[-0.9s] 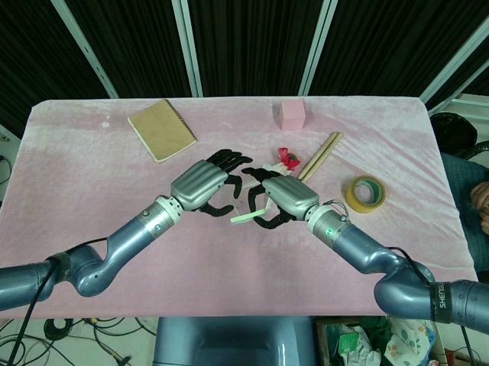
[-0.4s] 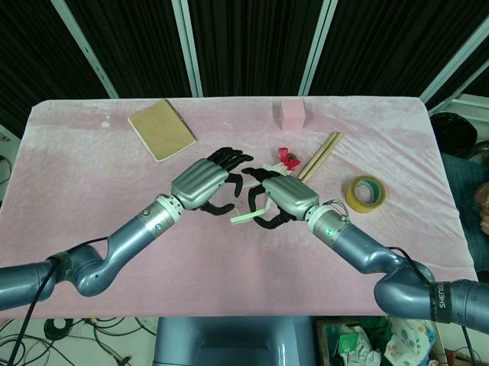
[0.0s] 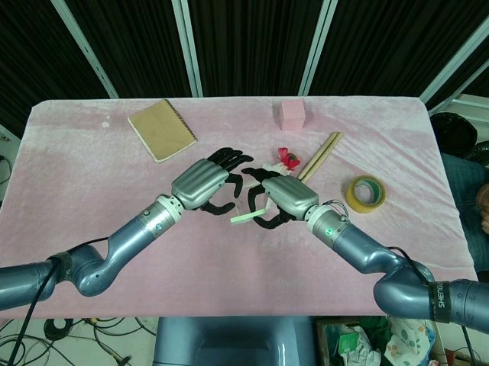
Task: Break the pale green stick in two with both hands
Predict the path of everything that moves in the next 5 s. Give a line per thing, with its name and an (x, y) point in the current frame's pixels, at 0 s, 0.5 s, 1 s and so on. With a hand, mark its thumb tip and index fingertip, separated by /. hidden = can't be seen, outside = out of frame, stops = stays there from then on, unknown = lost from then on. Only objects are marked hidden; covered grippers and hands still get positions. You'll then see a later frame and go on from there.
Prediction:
long pale green stick: (248, 217) (248, 217) (248, 217) (262, 213) (280, 211) (294, 218) (293, 230) (295, 239) (297, 243) stops
short pale green piece: (236, 210) (236, 210) (238, 210) (225, 204) (201, 202) (176, 213) (184, 228) (195, 233) stops
left robot hand: (235, 204)/(236, 197) (235, 204)/(235, 200) (235, 204)/(235, 201) (219, 200)/(219, 197) (193, 200)/(192, 197) (169, 211)/(168, 208) (178, 226)/(177, 223) (188, 233)/(195, 217) (171, 231)/(190, 191) (112, 242)/(120, 195) (51, 274)/(47, 223)
right robot hand: (254, 218)/(253, 211) (254, 218)/(252, 212) (254, 219)/(253, 213) (269, 215)/(267, 208) (287, 213)/(286, 207) (300, 220)/(299, 214) (298, 233)/(298, 227) (298, 245)/(295, 222) (318, 244)/(312, 194) (365, 253)/(368, 196) (392, 286)/(400, 227)

